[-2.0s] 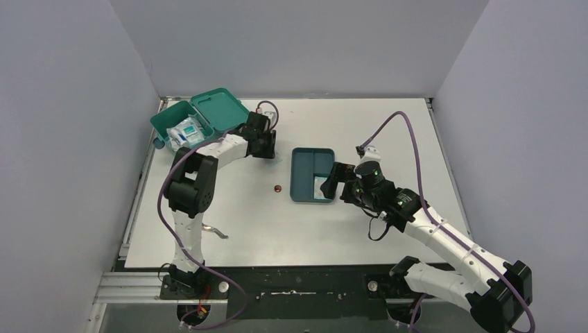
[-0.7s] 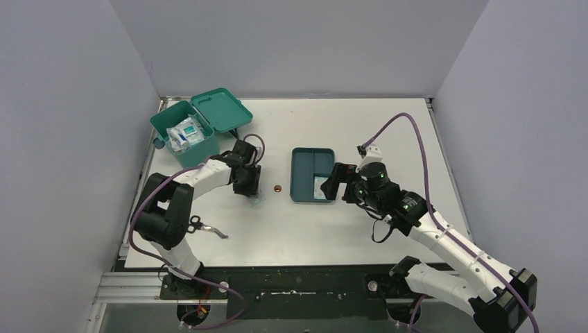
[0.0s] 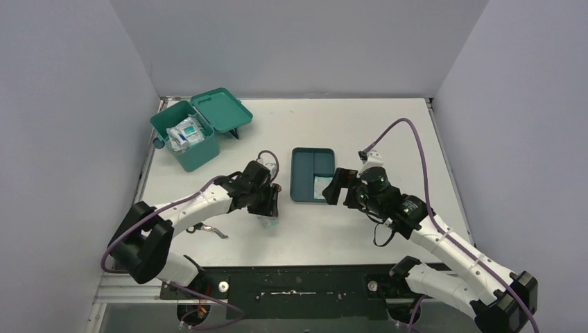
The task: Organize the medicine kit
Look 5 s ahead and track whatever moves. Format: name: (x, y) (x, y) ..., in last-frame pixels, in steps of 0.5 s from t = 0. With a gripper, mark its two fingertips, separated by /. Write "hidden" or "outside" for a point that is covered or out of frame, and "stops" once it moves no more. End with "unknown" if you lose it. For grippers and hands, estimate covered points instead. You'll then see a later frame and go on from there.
clear packet with teal edges: (269, 218) (266, 215) (271, 217) (283, 223) stops
robot's left gripper: (270, 213)/(277, 214) (250, 204)/(259, 204) (262, 209)/(270, 209) (274, 213)/(281, 213) (266, 204)/(275, 204) (266, 202)/(271, 201) (275, 201)/(276, 201) (274, 218)/(275, 218) (274, 216)/(275, 216) (278, 207)/(279, 207) (276, 215)/(276, 215)
robot's right gripper: (323, 192)/(347, 194) (319, 200)/(341, 202) (316, 203)/(338, 205) (304, 205)/(326, 206) (304, 206)/(326, 206) (300, 207)/(321, 208) (298, 207)/(309, 208) (293, 215)/(300, 216) stops

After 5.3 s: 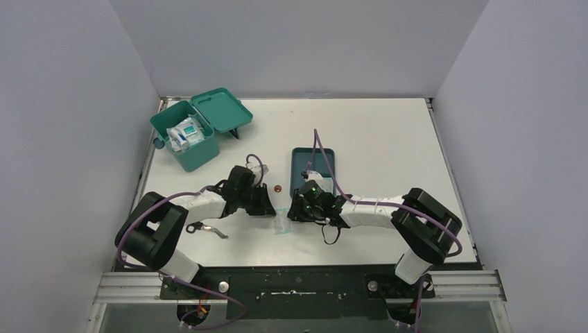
robot's right gripper: (288, 216)/(293, 216) (286, 214)/(289, 214) (286, 215)/(287, 215) (286, 212)/(294, 211) (286, 214)/(290, 213) (284, 214)/(290, 213) (288, 213)/(293, 212) (283, 208)/(288, 208) (281, 209)/(288, 208) (274, 211)/(281, 210) (275, 212)/(280, 211)

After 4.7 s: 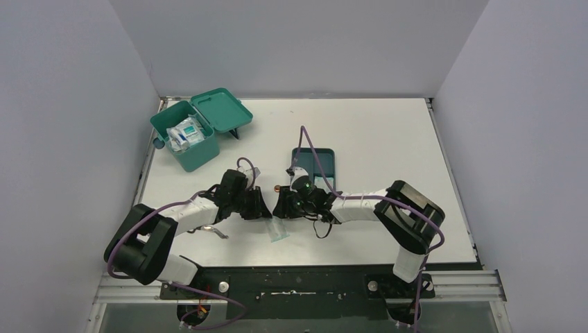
robot's left gripper: (271, 216)/(272, 216) (271, 216)/(271, 216) (266, 210)/(270, 210) (265, 217)/(268, 217) (263, 218)/(267, 218) (256, 218)/(263, 218) (254, 213)/(262, 213) (252, 219)/(258, 219) (258, 218)/(261, 218) (262, 217)/(262, 217) (267, 210)/(267, 210)
robot's right gripper: (274, 212)/(280, 212) (275, 212)/(280, 212) (279, 211)/(283, 210) (279, 216)/(282, 215) (280, 218)/(281, 218) (281, 220)/(282, 219) (280, 220)/(281, 219) (280, 221)/(280, 220) (278, 222)/(279, 222) (282, 223)/(283, 223) (290, 208)/(299, 206)

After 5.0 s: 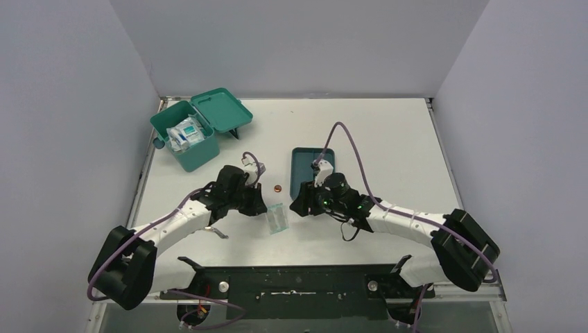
clear packet with teal edges: (277, 218) (281, 212) (285, 214) (289, 216) (292, 216) (296, 213) (304, 206) (313, 198) (321, 191) (321, 190) (317, 194)
robot's left gripper: (267, 209)/(267, 209) (275, 204)/(275, 204) (278, 205)/(278, 205) (282, 208)/(282, 208) (284, 205)/(284, 205) (283, 205)/(283, 205) (271, 187)/(286, 204) (260, 182)/(278, 197) (247, 183)/(269, 194) stops
robot's right gripper: (291, 207)/(300, 204) (285, 209)/(297, 198) (285, 203)/(291, 189) (289, 212)/(292, 196) (290, 208)/(291, 203) (296, 203)/(296, 203) (306, 196)/(306, 196) (318, 177)/(318, 177) (325, 181)/(325, 181) (320, 177)/(320, 177) (318, 183)/(318, 183)

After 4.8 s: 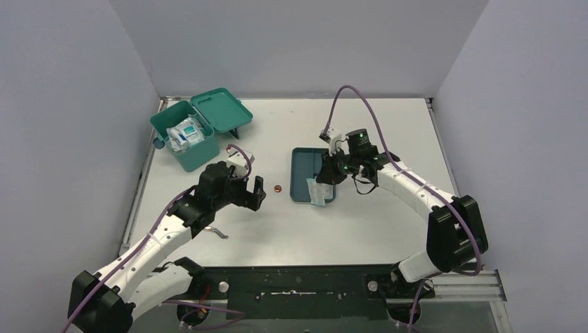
robot's left gripper: (242, 183)/(265, 193) (241, 183)/(264, 193) (240, 182)/(263, 192) (239, 182)/(263, 192) (239, 182)/(263, 191) (239, 182)/(263, 191) (238, 181)/(262, 191) (234, 187)/(258, 194) (229, 198)/(249, 197) (260, 183)/(273, 185) (272, 188)/(279, 189)
robot's right gripper: (317, 179)/(317, 179) (324, 183)/(324, 183) (328, 177)/(328, 177) (325, 176)/(325, 176) (326, 175)/(326, 175) (324, 175)/(324, 175) (323, 175)/(327, 168) (314, 172)/(333, 155) (316, 167)/(340, 157) (318, 172)/(342, 166) (321, 173)/(345, 169)

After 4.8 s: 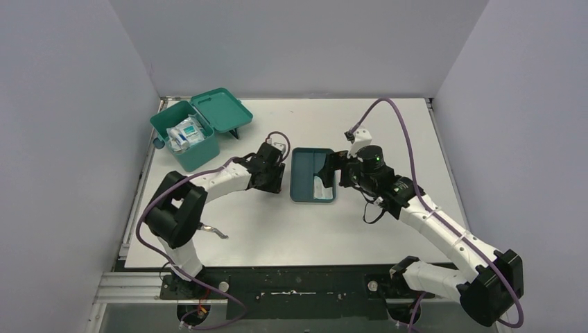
robot's left gripper: (270, 187)/(278, 189) (275, 184)/(282, 186) (279, 183)/(284, 185) (278, 186)/(283, 187) (278, 190)/(285, 192) (274, 185)/(286, 187) (235, 164)/(253, 162) (207, 172)/(233, 171) (195, 173)/(222, 171) stops
robot's right gripper: (320, 172)/(344, 168) (323, 176)/(346, 172) (325, 177)/(349, 173) (325, 179)/(349, 175) (325, 179)/(349, 176) (322, 179)/(344, 177) (306, 186)/(320, 184) (284, 183)/(292, 181) (274, 190)/(281, 188) stops

